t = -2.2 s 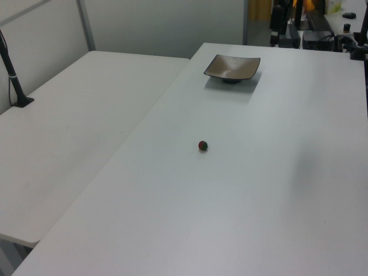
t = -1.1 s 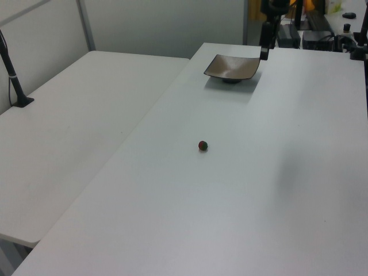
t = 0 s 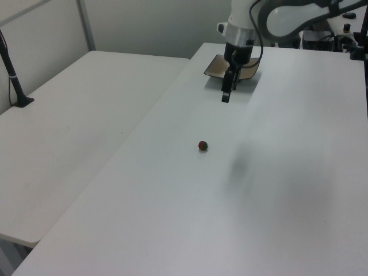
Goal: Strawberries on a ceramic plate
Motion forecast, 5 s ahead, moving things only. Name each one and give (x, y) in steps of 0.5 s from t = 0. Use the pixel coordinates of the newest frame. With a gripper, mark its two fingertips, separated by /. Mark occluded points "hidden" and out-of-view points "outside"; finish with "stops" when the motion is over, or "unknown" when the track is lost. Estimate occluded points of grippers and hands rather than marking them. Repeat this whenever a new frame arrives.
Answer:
small red and green strawberry: (203, 146) (203, 146) (203, 146) (203, 146) (203, 146) (202, 143) (204, 129) (227, 90) (248, 62) (261, 48) (266, 40)
gripper: (233, 89)/(226, 101) (219, 109)/(213, 121) (213, 121)/(207, 134) (210, 129)/(204, 143) (205, 136)/(200, 150) (202, 142)/(201, 148) (198, 131)/(197, 137) (224, 91)/(222, 96) (247, 62)/(245, 65) (260, 47)/(259, 50) (267, 39)/(266, 42)

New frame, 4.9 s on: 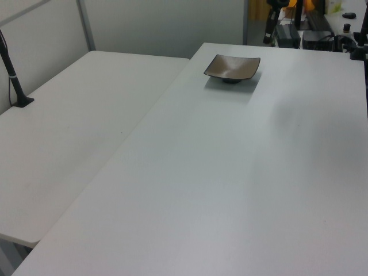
small red and green strawberry: (269, 40) (260, 43) (244, 54) (234, 67) (231, 74) stops
gripper: (267, 40)/(266, 43) (259, 42)/(257, 45) (246, 51)/(243, 55) (234, 64)/(232, 69) (235, 63)/(230, 72) (235, 51)/(228, 63) (251, 40)/(246, 48) (271, 24)/(264, 28) (283, 19)/(278, 22) (282, 27)/(276, 33) (279, 33)/(272, 41)

